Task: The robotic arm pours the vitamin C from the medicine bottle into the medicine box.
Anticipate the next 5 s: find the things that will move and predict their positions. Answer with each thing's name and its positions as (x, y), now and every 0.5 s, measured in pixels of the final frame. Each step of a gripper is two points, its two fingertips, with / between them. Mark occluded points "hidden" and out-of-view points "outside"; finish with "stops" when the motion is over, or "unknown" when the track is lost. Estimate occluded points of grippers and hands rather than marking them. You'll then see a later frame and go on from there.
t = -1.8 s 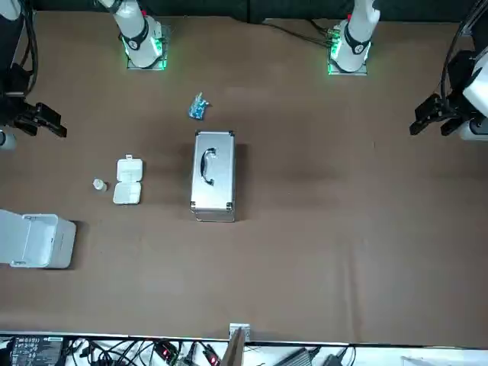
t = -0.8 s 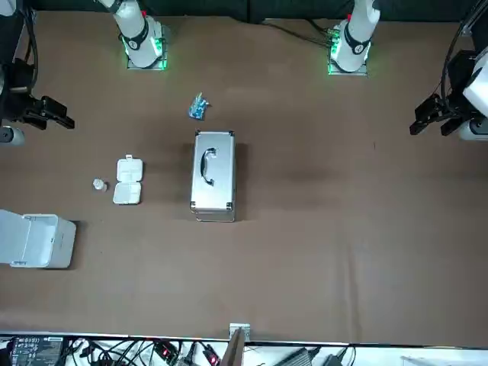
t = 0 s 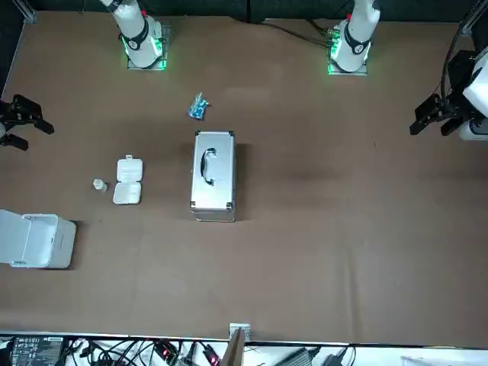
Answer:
left gripper: (53, 132)/(27, 148) (53, 134)/(31, 156) (53, 139)/(35, 165) (61, 145)/(47, 171) (69, 146)/(57, 170) (80, 152)/(70, 176) (90, 154)/(80, 177) (90, 155)/(78, 179) (89, 159)/(78, 181) (93, 163)/(81, 186) (96, 165)/(84, 188)

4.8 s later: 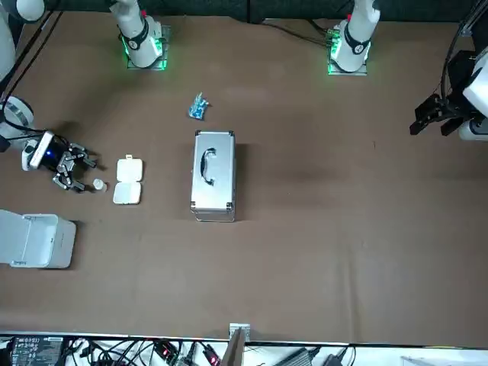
left gripper: (96, 165)/(84, 188) (97, 165)/(85, 188) (100, 166)/(88, 189) (102, 171)/(91, 193) (104, 172)/(93, 194) (103, 177)/(92, 198) (104, 178)/(95, 199) (105, 179)/(97, 199) (104, 183)/(98, 196) (103, 185)/(99, 193) (100, 185)/(96, 193)

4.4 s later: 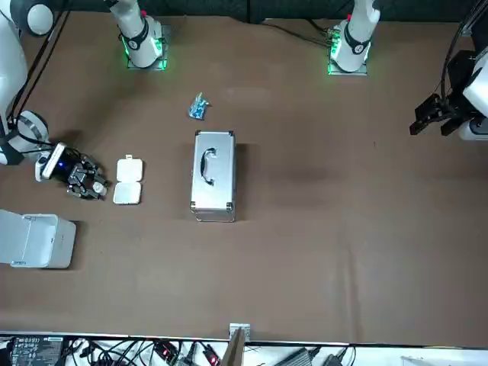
small white medicine bottle: (100, 188) (97, 188) (94, 188) (90, 189) (92, 190) (92, 196) (98, 198) (101, 193) (100, 188) (103, 188) (109, 189)
left gripper: (104, 185)/(99, 193) (101, 185)/(96, 193) (98, 184)/(93, 192) (94, 185)/(89, 194) (96, 185)/(90, 195) (96, 191)/(90, 201) (103, 193)/(97, 204) (105, 189)/(100, 199) (104, 183)/(99, 194) (106, 183)/(101, 195) (111, 183)/(106, 195)

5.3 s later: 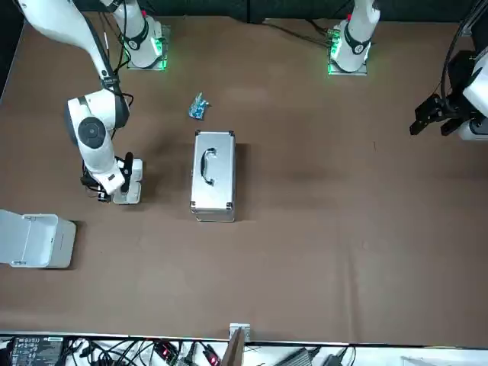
small white medicine bottle: (115, 190) (117, 191) (123, 189) (123, 188) (115, 187) (107, 184) (103, 182) (100, 178) (94, 174) (88, 169) (90, 169)
left gripper: (117, 184)/(113, 196) (118, 185)/(114, 197) (124, 183)/(120, 195) (124, 182)/(120, 194) (117, 182)/(113, 194) (111, 179)/(106, 191) (107, 177)/(102, 189) (104, 174)/(98, 185) (97, 170)/(92, 180) (91, 165)/(86, 175) (94, 165)/(88, 174)

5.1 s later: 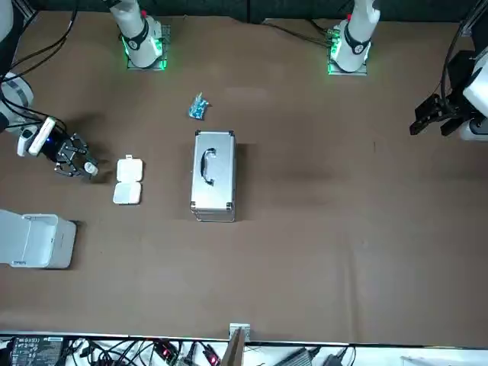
small white medicine bottle: (91, 169) (93, 174) (95, 178) stops
left gripper: (95, 165)/(89, 174) (97, 170)/(91, 178) (98, 173)/(91, 184) (96, 170)/(87, 187) (94, 166)/(82, 190) (85, 160)/(74, 185) (81, 155)/(69, 179) (86, 156)/(71, 175) (89, 158)/(68, 170) (80, 148)/(55, 155) (70, 136)/(43, 141)

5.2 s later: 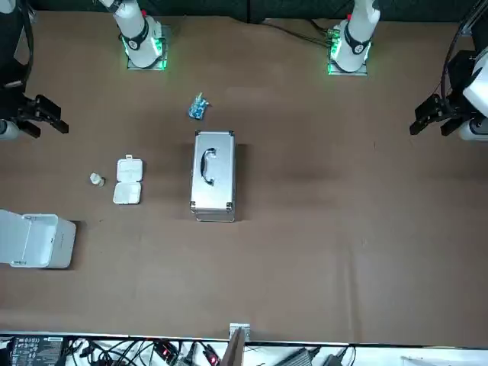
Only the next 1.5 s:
left gripper: (67, 132)/(39, 136) (63, 124)/(33, 125) stops

